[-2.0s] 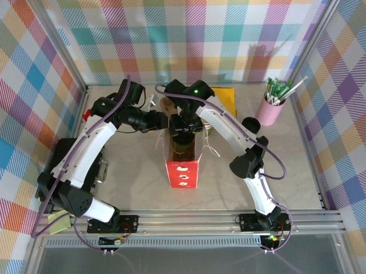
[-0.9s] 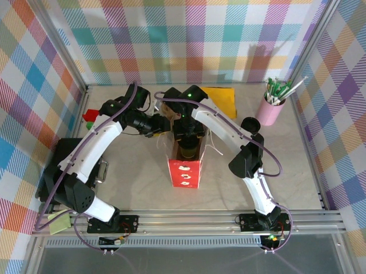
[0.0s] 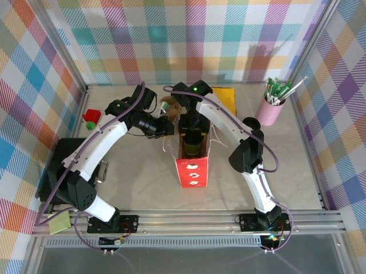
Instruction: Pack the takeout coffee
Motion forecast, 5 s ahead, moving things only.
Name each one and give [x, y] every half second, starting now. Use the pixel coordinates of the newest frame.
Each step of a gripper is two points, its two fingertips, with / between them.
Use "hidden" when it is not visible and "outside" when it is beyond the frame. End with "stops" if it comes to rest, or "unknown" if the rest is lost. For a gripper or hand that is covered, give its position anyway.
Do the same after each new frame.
robot's right gripper: [187, 134]/[201, 134] [188, 137]/[201, 136] [188, 139]/[201, 138] [188, 140]/[201, 140] [188, 141]/[201, 141] [188, 141]/[201, 141] [188, 141]/[201, 141] [185, 139]/[201, 139] [184, 136]/[201, 136] [184, 134]/[202, 133] [184, 131]/[201, 131]

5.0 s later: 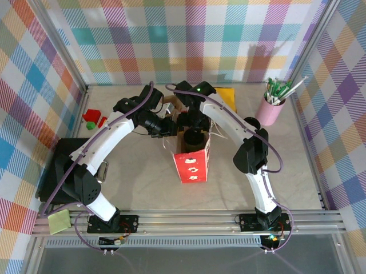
robot's left gripper: [174, 135]/[177, 135] [173, 135]/[177, 134] [172, 131]/[179, 130] [159, 111]/[168, 109] [143, 104]/[152, 101] [166, 94]/[175, 93] [180, 111]/[188, 112] [182, 118]/[184, 119] [186, 121]/[186, 121] [184, 121]/[184, 121] [175, 124]/[183, 125]
robot's right gripper: [184, 131]/[201, 131] [182, 122]/[199, 123] [184, 106]/[201, 110] [214, 92]/[230, 100] [227, 96]/[243, 104] [231, 82]/[245, 88] [228, 84]/[241, 90] [228, 87]/[241, 93] [228, 89]/[241, 95] [227, 88]/[241, 94] [230, 92]/[245, 98]

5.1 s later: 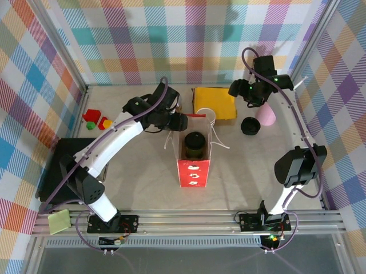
white wrapped straw: [290, 91] [290, 91] hidden [289, 92] [288, 92] [287, 91] [287, 91] [287, 90] [289, 87] [268, 97] [232, 118]
robot's left gripper: [172, 124]/[183, 125] [157, 113]/[170, 113] [150, 112]/[163, 112] [150, 114]/[163, 116] [152, 116]/[164, 118] [153, 119]/[165, 121] [152, 120]/[164, 122] [153, 121]/[165, 122] [151, 121]/[163, 123] [142, 124]/[154, 126] [135, 127]/[147, 129]
robot's right gripper: [233, 93]/[247, 99] [256, 92]/[274, 97] [277, 84]/[290, 89] [297, 83]/[309, 91] [295, 83]/[306, 91] [291, 88]/[303, 96] [294, 81]/[305, 88] [299, 83]/[301, 84] [306, 72]/[306, 73] [309, 52]/[310, 53] [234, 80]/[235, 80]

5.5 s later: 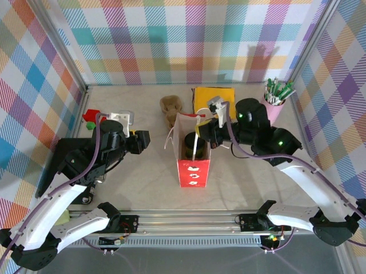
white wrapped straw: [196, 139] [192, 148] hidden hidden hidden hidden hidden hidden hidden hidden hidden
yellow napkin: [215, 103] [215, 103] [215, 103] [215, 103] [215, 103] [215, 103] [214, 99] [214, 80] [200, 84] [180, 114] [185, 125]
robot's left gripper: [135, 132]/[147, 133] [136, 133]/[148, 134] [136, 134]/[148, 134] [136, 136]/[147, 137] [136, 137]/[147, 138] [135, 138]/[147, 138] [134, 139]/[145, 139] [133, 138]/[145, 139] [152, 131]/[162, 131] [166, 132]/[175, 132] [169, 134]/[178, 134]
robot's right gripper: [196, 127]/[197, 127] [189, 135]/[197, 129] [224, 79]/[237, 80] [218, 94]/[231, 95] [213, 100]/[227, 102] [215, 107]/[224, 107] [218, 104]/[221, 104] [222, 78]/[222, 78] [208, 78]/[209, 78] [183, 119]/[184, 119] [191, 136]/[192, 137]

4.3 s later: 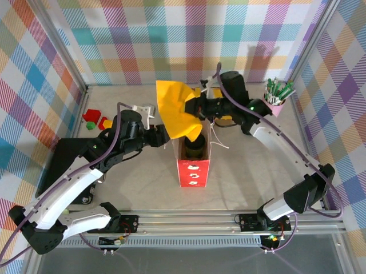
yellow napkin: [178, 110] [183, 121] [188, 132] [192, 141] [192, 142] stops
robot's left gripper: [161, 129]/[171, 130] [168, 133]/[178, 134] [168, 134]/[177, 135] [168, 134]/[176, 134] [160, 129]/[169, 130] [127, 112]/[144, 112] [98, 124]/[123, 121] [96, 145]/[117, 139] [108, 142]/[127, 137] [111, 134]/[130, 130] [111, 135]/[130, 131]
robot's right gripper: [182, 110]/[183, 110] [187, 129]/[187, 129] [193, 140]/[194, 141] [192, 144]/[201, 144] [189, 121]/[204, 121] [230, 106]/[250, 108] [243, 131]/[265, 134] [244, 142]/[264, 143] [239, 135]/[258, 134] [241, 132]/[261, 132] [242, 131]/[261, 131]

